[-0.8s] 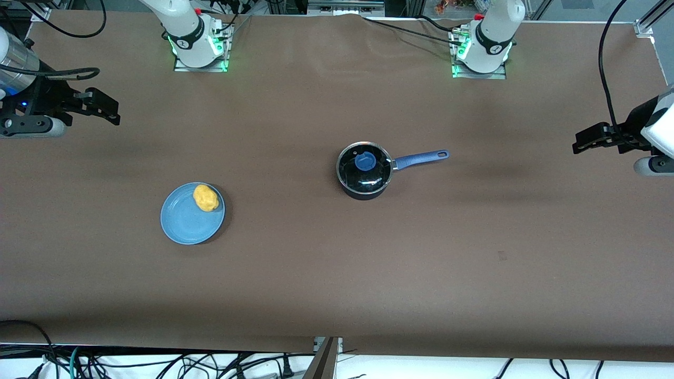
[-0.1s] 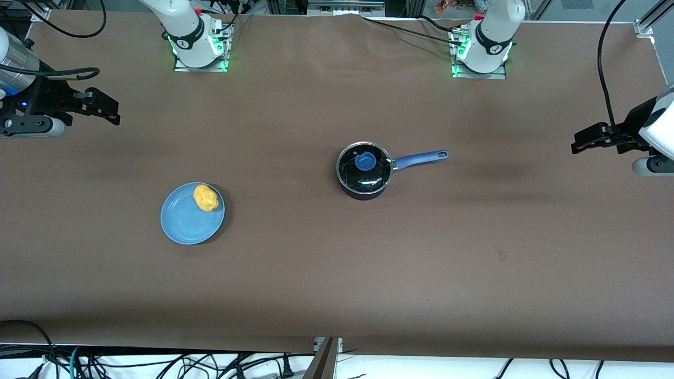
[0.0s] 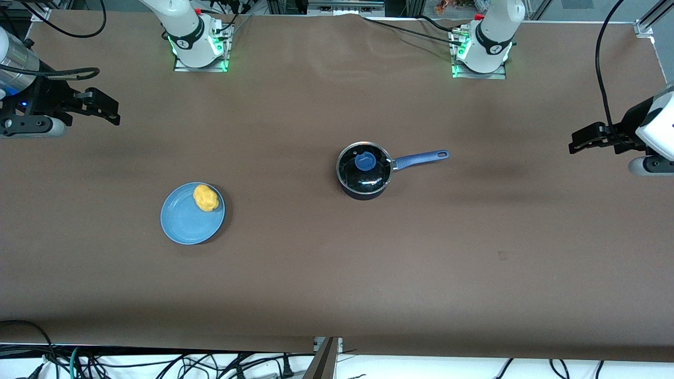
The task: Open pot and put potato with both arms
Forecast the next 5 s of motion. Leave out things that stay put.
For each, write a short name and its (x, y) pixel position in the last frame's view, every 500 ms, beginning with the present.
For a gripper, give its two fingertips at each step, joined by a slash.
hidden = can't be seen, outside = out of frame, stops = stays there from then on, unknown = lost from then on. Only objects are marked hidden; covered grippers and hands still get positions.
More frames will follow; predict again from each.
glass lid with blue knob: (364, 166) (364, 166) (364, 166) (364, 166) (364, 166) (364, 166) (365, 167) (367, 168) (370, 170) (396, 184) (435, 191)
yellow potato: (206, 197) (206, 197) (206, 197) (206, 197) (206, 197) (206, 197) (207, 197) (207, 198) (207, 199) (207, 200) (240, 189)
robot's left gripper: (572, 149)/(613, 149) (520, 155)/(559, 151) (427, 169)/(463, 165) (358, 174)/(390, 170) (350, 166)/(380, 163) (349, 160)/(378, 157) (351, 163)/(379, 161) (353, 165)/(377, 163) (356, 167)/(375, 165) (374, 176)/(393, 174) (454, 200)/(475, 201)
robot's right gripper: (73, 122)/(116, 121) (73, 122)/(117, 121) (74, 122)/(118, 121) (89, 134)/(131, 132) (124, 152)/(160, 148) (129, 158)/(164, 152) (140, 168)/(173, 158) (170, 193)/(196, 179) (191, 205)/(214, 190) stops

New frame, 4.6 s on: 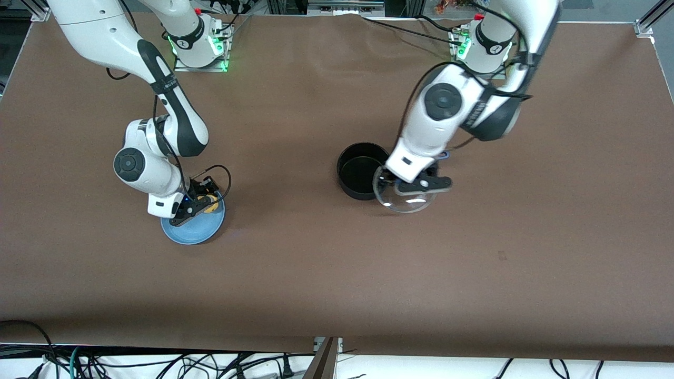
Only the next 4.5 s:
glass lid with blue knob: (404, 188) (448, 191) (492, 194) (529, 197) (523, 195) stops
yellow potato: (207, 200) (254, 184) (301, 168) (344, 155) (359, 163) (363, 171) stops
robot's left gripper: (390, 182)/(410, 180) (484, 204)/(504, 207) (530, 198)/(549, 203) (521, 193)/(537, 196) (514, 192)/(536, 195) (539, 193)/(566, 199) (578, 170)/(613, 174) (597, 147)/(639, 149) (586, 149)/(627, 151) (585, 149)/(627, 152)
robot's right gripper: (196, 206)/(213, 195) (198, 202)/(215, 192) (254, 182)/(274, 177) (339, 143)/(359, 144) (342, 146)/(369, 149) (321, 170)/(349, 176) (249, 180)/(281, 188) (154, 148)/(190, 151) (86, 110)/(124, 109) (76, 108)/(117, 105)

